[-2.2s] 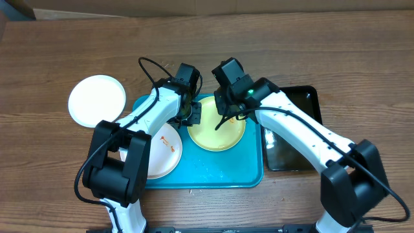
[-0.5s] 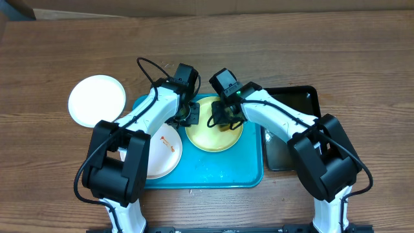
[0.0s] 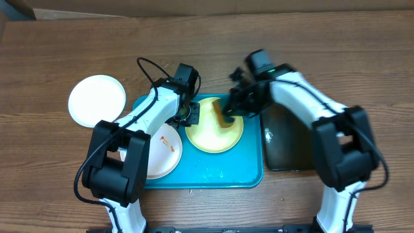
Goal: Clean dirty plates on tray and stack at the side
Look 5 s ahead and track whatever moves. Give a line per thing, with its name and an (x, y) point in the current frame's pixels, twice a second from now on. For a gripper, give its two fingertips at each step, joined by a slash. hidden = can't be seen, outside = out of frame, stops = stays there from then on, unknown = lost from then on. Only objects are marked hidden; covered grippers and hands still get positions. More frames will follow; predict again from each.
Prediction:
yellow plate: (214, 125) (214, 125) (216, 125) (217, 125) (230, 115) (249, 97) (286, 97) (303, 92) (273, 90) (191, 71) (98, 86)
green and yellow sponge: (223, 113) (287, 111) (291, 115) (294, 119) (296, 121) (296, 121) (296, 121) hidden hidden (296, 121) (296, 121)
robot's left gripper: (187, 122)/(188, 122) (183, 122)/(192, 122) (183, 122)/(193, 122) (191, 124)/(191, 124) (186, 111)/(186, 111) (214, 83)/(214, 83) (272, 86)/(272, 87) (286, 77)/(286, 77) (267, 89)/(267, 89) (158, 69)/(158, 69) (71, 105)/(71, 105)
robot's right gripper: (226, 114)/(226, 114) (287, 111)/(287, 111) (294, 121)/(298, 122) (314, 79)/(343, 92) (359, 84)/(384, 105) stops

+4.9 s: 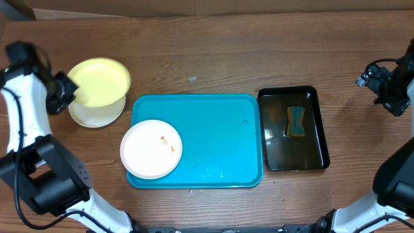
yellow plate: (98, 83) (97, 100) stops
pale pink plate: (151, 149) (151, 149) (151, 149) (151, 149) (151, 149) (151, 149) (151, 146) (164, 139) (180, 135) (200, 135) (213, 135)
robot's left gripper: (74, 99)/(74, 98) (70, 117)/(82, 103) (101, 124)/(114, 112) (118, 154)/(131, 145) (121, 160)/(131, 153) (121, 158)/(125, 155) (123, 161)/(125, 160) (133, 155)/(133, 155) (163, 137)/(163, 137) (176, 137)/(187, 135) (173, 125)/(183, 124)

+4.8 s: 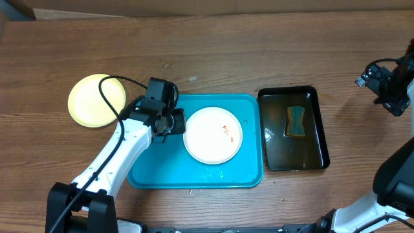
green and yellow sponge: (296, 121) (296, 121) (296, 121) (296, 121) (296, 121) (296, 121) (296, 121) (295, 129) (294, 138) (295, 137) (295, 134)
robot's left gripper: (172, 125)/(183, 123) (179, 129)/(187, 128) (182, 130)/(187, 129) (180, 128)/(189, 127) (184, 130)/(186, 130) stops
robot's right gripper: (359, 84)/(384, 105) (359, 84)/(384, 105) (359, 84)/(384, 105) (359, 84)/(384, 105) (361, 78)/(386, 100) (332, 88)/(350, 105) (294, 115)/(317, 122) (294, 136)/(297, 136) (286, 135)/(306, 138) (286, 128)/(306, 132) (286, 122)/(301, 125)

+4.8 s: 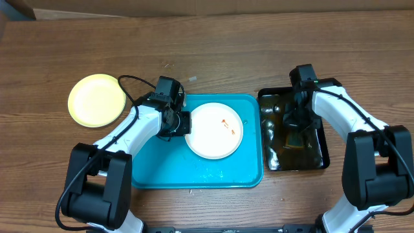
green and yellow sponge: (295, 135) (296, 132) (296, 132) (296, 132) (293, 134) (297, 129) (300, 126) (269, 107) (235, 112) (228, 121) (223, 124)
robot's right gripper: (295, 125)/(297, 126) (284, 114)/(303, 118) (283, 122)/(312, 127) (287, 128)/(303, 131) (292, 132)/(292, 132) (297, 125)/(297, 125) (300, 123)/(300, 123) (276, 99)/(276, 99) (225, 108)/(225, 108) (226, 118)/(231, 116) (227, 120)/(227, 120)

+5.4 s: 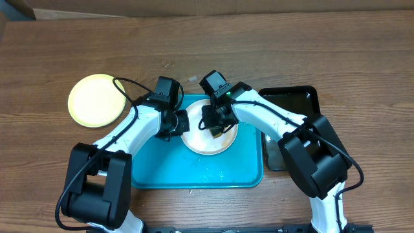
green and yellow sponge: (217, 127) (219, 124) (260, 123) (290, 123) (290, 126) hidden (292, 123) stops
robot's right gripper: (212, 125)/(212, 125) (218, 120)/(218, 120) (280, 107)/(280, 107) (284, 117)/(297, 119) (283, 126)/(299, 128) (290, 134)/(297, 135) (280, 116)/(303, 120) (282, 112)/(300, 115) (319, 85)/(342, 95) (358, 85)/(385, 104) (360, 81)/(387, 100)

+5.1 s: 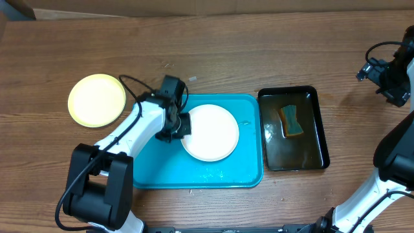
pale pink plate: (210, 133) (215, 102) (246, 98) (280, 104) (293, 100) (297, 108) (247, 96) (166, 66) (97, 83) (93, 93) (97, 100)
robot's left gripper: (181, 135)/(181, 135) (183, 98)/(183, 98) (218, 90)/(218, 90) (261, 94)/(261, 94) (285, 93)/(286, 93) (288, 99)/(288, 99) (248, 76)/(248, 76) (130, 73)/(130, 73) (72, 104)/(72, 104) (68, 109)/(68, 108) (74, 106)/(93, 87)

